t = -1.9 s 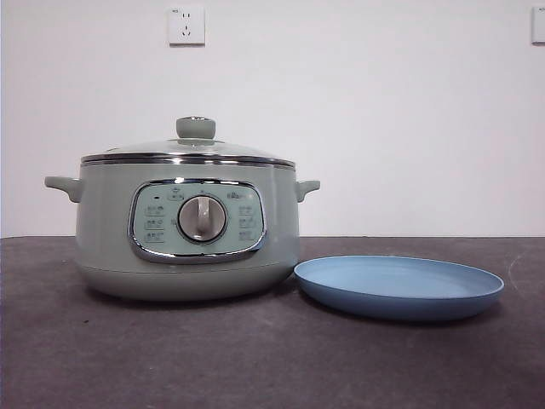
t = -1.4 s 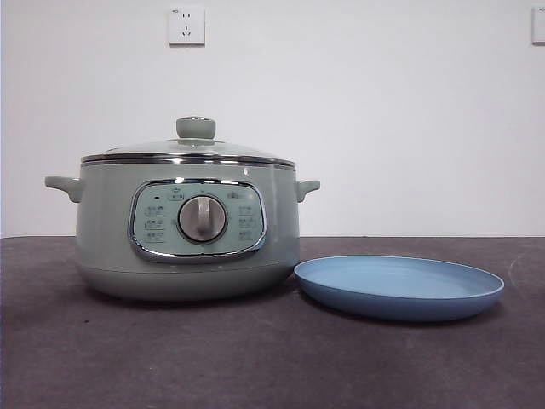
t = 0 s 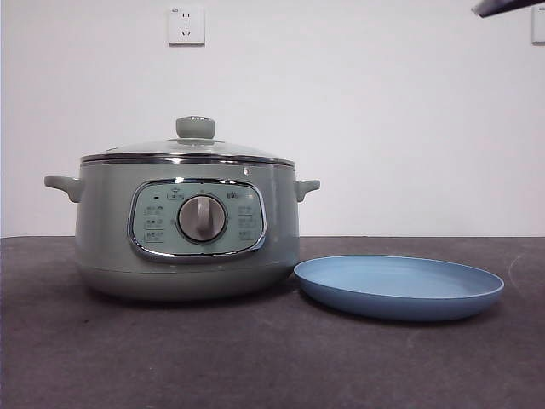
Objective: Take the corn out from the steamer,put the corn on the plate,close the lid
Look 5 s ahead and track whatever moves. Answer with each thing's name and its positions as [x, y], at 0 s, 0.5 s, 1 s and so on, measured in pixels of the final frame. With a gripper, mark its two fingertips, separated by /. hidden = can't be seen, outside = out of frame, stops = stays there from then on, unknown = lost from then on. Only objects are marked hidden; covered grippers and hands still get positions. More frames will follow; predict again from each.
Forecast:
glass steamer lid with knob: [189, 148] [189, 148] [189, 148] [189, 148] [189, 148] [189, 148] [187, 145] [166, 98] [134, 28] hidden hidden
left gripper: outside [49, 13]/[99, 3] [149, 52]/[197, 18] [176, 123]/[226, 108] [179, 140]/[230, 138] [183, 138]/[223, 138] [181, 133]/[222, 134] [156, 79]/[199, 79] [122, 0]/[166, 0] outside outside
right gripper: [426, 0]/[475, 14] [428, 0]/[478, 19] [428, 0]/[479, 20] [431, 0]/[481, 22] [433, 0]/[483, 25] [437, 0]/[488, 29] [437, 0]/[488, 29] [432, 0]/[483, 24] [402, 0]/[455, 18] [296, 1]/[356, 41] [186, 57]/[254, 102]

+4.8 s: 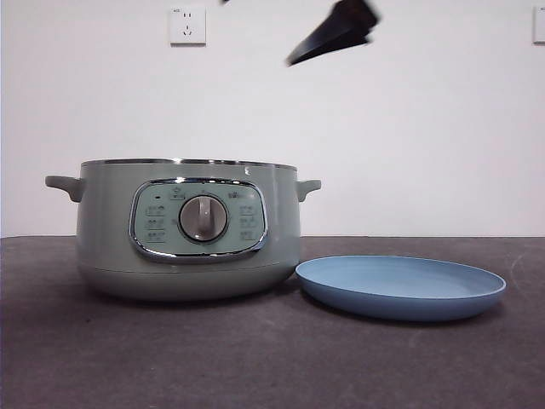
glass steamer lid with knob: hidden hidden hidden hidden hidden hidden hidden hidden hidden [123, 19] [165, 88]
yellow corn cob: hidden hidden hidden hidden hidden [407, 83] [412, 220] [414, 274] stops
right gripper: [221, 3]/[287, 64] [145, 123]/[215, 148] [152, 206]/[213, 215] [159, 217]/[196, 223] outside [365, 99]/[410, 78] [369, 218]/[408, 209] [371, 270]/[411, 265] [370, 188]/[439, 200] [447, 24]/[508, 44] outside

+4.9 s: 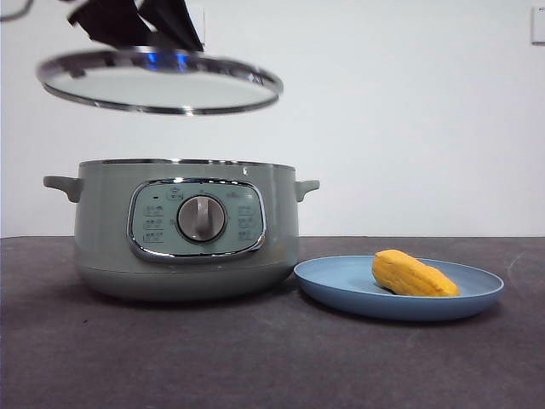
glass steamer lid with knob: [160, 78] [184, 128] [189, 146] stops
left gripper: [158, 49]/[203, 51] [176, 108]/[220, 110] [182, 135]/[224, 136] [181, 137]/[223, 137] [181, 137]/[222, 138] [177, 139]/[230, 140] [159, 79]/[213, 67] [94, 8]/[146, 0] outside outside outside

